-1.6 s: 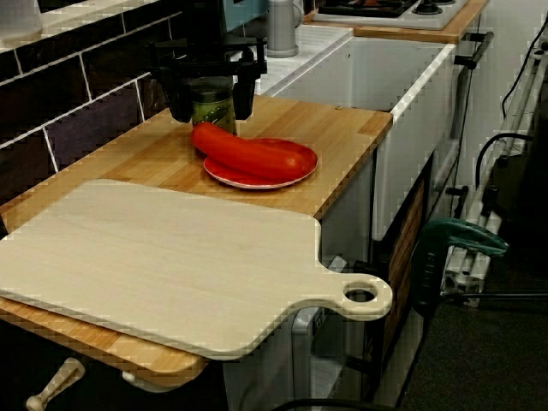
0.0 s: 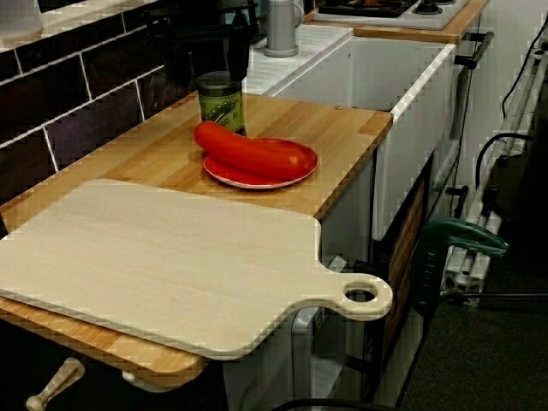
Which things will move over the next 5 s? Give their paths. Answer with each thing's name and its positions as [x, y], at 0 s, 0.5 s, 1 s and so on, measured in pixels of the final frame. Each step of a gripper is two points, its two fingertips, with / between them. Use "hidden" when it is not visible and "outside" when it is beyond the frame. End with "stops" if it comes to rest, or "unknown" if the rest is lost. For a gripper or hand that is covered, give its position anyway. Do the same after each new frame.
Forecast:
green tin can: [222, 108] [222, 108] [222, 108] [228, 105] [238, 102] [248, 98] [265, 88] [287, 87] [301, 92] hidden hidden
black robot gripper: [178, 86]/[238, 80] [177, 90]/[236, 87] [175, 94]/[234, 95] [186, 99]/[242, 99] [204, 105]/[258, 100] [222, 110]/[274, 102] [251, 104]/[299, 94] [286, 104]/[331, 94] [298, 103]/[345, 92] [274, 90]/[325, 77] [249, 77]/[305, 62]

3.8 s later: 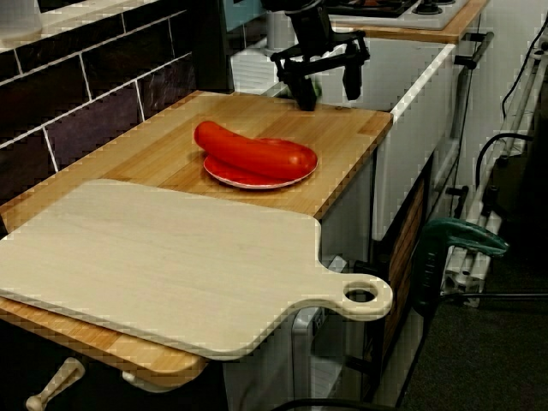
red sausage: [249, 152] [249, 152] [249, 152] [249, 152] [249, 152] [249, 153] [249, 153] [246, 150] [243, 146] [236, 144] [212, 156]
black robot gripper: [308, 109]/[353, 98] [284, 96]/[333, 83] [259, 82]/[313, 68] [258, 92]/[308, 77] [271, 117]/[313, 102] [260, 139]/[295, 122] [244, 159]/[278, 139] [243, 168]/[275, 147] [253, 169]/[281, 150] [257, 173]/[283, 154] [236, 189]/[263, 167]

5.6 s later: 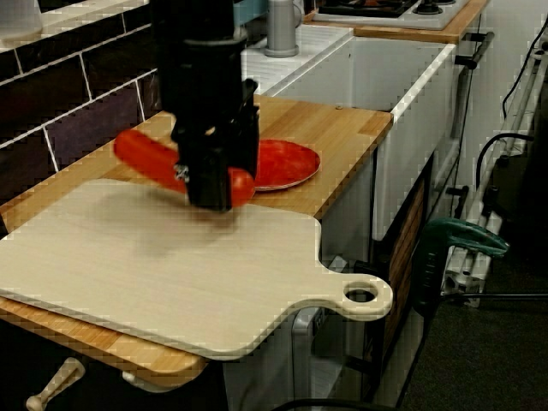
red sausage: [182, 170] [138, 216] [140, 219] stops
black robot gripper: [211, 208]/[239, 182] [165, 254]/[196, 225] [166, 262]/[200, 230] [170, 268]/[207, 233] [183, 261]/[221, 227] [224, 263]/[261, 226] [265, 264]/[302, 226] [299, 266]/[335, 226] [305, 266]/[339, 227] [269, 256]/[304, 218] [203, 238]/[244, 202]

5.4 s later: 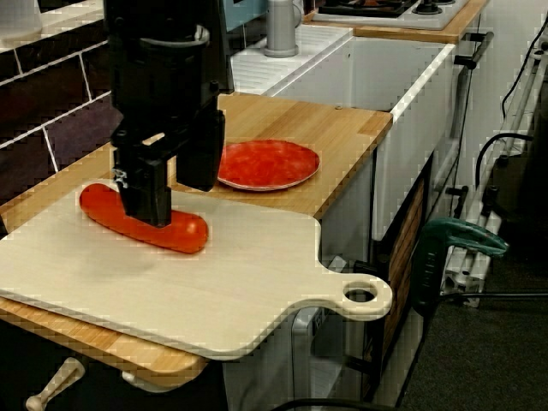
red sausage: [143, 220] [143, 220] [143, 220] [143, 220] [142, 219] [145, 214] [160, 188] [175, 163] [196, 145] [228, 140] [259, 135]
black robot gripper: [151, 223]/[195, 188] [116, 211]/[165, 179] [97, 207]/[146, 178] [101, 216]/[146, 189] [105, 226]/[146, 199] [112, 228]/[150, 203] [128, 200]/[166, 178] [144, 173]/[183, 152] [167, 153]/[205, 135] [199, 146]/[235, 131] [231, 140]/[265, 127]

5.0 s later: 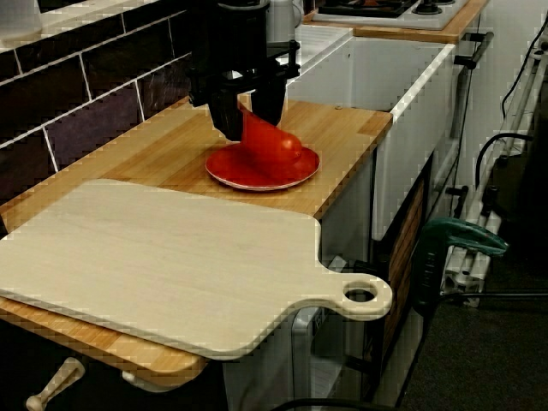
red sausage: [259, 135] [266, 144] [274, 153] [273, 158] [268, 160] [271, 160] [273, 160] [270, 160] [267, 159] stops
black robot gripper: [231, 140]/[265, 127] [239, 148]/[272, 135] [246, 157]/[279, 144] [245, 159]/[283, 143] [238, 155]/[284, 136] [242, 159]/[283, 142] [246, 164]/[282, 148] [235, 137]/[269, 126] [224, 111]/[256, 104] [217, 96]/[248, 91] [221, 127]/[258, 116]

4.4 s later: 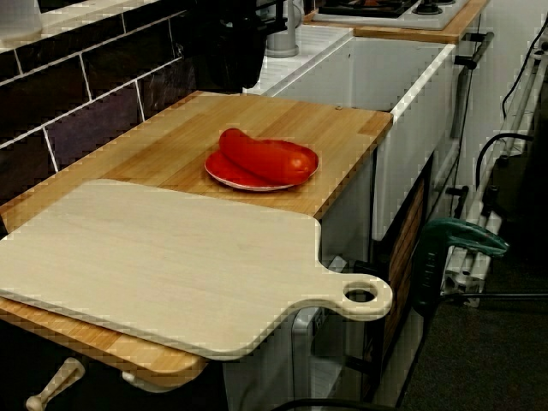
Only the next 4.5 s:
red sausage: [265, 158] [265, 158] [265, 158] [265, 158] [265, 158] [258, 115] [248, 66] [242, 35] [252, 50] [254, 72]
black robot gripper: [216, 90]/[246, 86] [220, 121]/[256, 111] [225, 151]/[266, 135] [226, 176]/[272, 150] [233, 178]/[270, 153] [226, 133]/[260, 112] [217, 82]/[250, 64] [213, 49]/[245, 32] [225, 65]/[257, 48] [228, 86]/[261, 69]

